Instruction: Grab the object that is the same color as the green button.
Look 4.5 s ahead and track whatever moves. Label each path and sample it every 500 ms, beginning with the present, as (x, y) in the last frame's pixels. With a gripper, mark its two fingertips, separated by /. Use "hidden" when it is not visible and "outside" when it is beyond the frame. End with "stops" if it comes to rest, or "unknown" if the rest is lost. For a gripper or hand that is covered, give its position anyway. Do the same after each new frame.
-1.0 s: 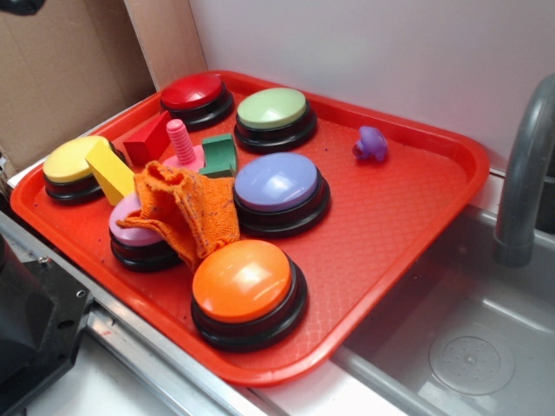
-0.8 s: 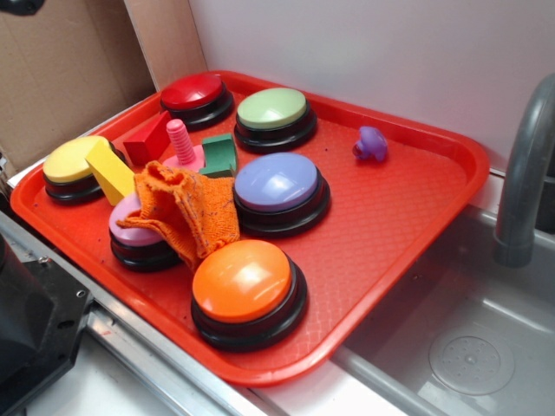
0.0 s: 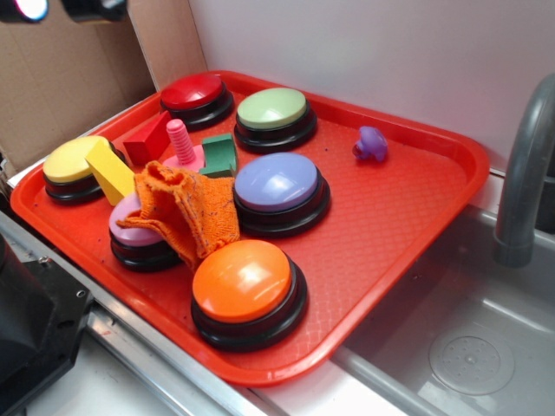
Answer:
green block: (219, 159) (219, 159) (219, 159) (219, 159) (219, 159) (221, 159) (222, 160) (223, 159) (218, 154) (174, 68)
robot's right gripper: (43, 30)/(106, 28) (111, 77)/(184, 60) (159, 119)/(225, 98) (175, 151)/(236, 129) (193, 175)/(251, 152) (201, 180)/(259, 157) (206, 191)/(263, 167) (217, 186)/(258, 169) (211, 172)/(252, 157) (168, 77)/(216, 71)

